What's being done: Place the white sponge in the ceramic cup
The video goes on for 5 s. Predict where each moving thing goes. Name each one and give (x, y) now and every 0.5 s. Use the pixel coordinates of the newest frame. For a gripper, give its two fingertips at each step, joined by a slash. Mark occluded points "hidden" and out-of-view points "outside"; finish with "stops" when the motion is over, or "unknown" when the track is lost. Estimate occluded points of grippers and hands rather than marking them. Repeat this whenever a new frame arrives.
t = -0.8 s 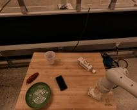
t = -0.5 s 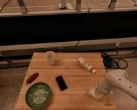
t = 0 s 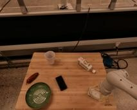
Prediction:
white sponge: (95, 94) (95, 94) (95, 94) (95, 94) (96, 93) (96, 91) (96, 87) (94, 82) (90, 76) (86, 71) (80, 67)
robot's right gripper: (101, 103)/(93, 87) (101, 103)/(94, 87) (99, 100)/(95, 91) (97, 96)/(97, 94) (98, 95)/(97, 94) (98, 91)/(97, 90) (97, 86)/(96, 85) (95, 80)/(94, 80) (91, 74)/(90, 73) (84, 68)/(84, 67) (79, 66)/(79, 65)

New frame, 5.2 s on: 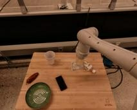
white sponge: (78, 66) (72, 64) (68, 61) (64, 58) (62, 55) (60, 53) (58, 53) (56, 53) (55, 52) (54, 52) (54, 52)
robot's right gripper: (78, 65)/(77, 64) (71, 63)/(71, 62) (67, 59)/(66, 59) (63, 56)/(63, 55) (62, 54)/(61, 53) (60, 52)/(60, 51) (57, 52)/(56, 52) (56, 52)/(56, 52) (55, 52)/(54, 51) (54, 52)/(54, 51) (53, 52)/(52, 51)

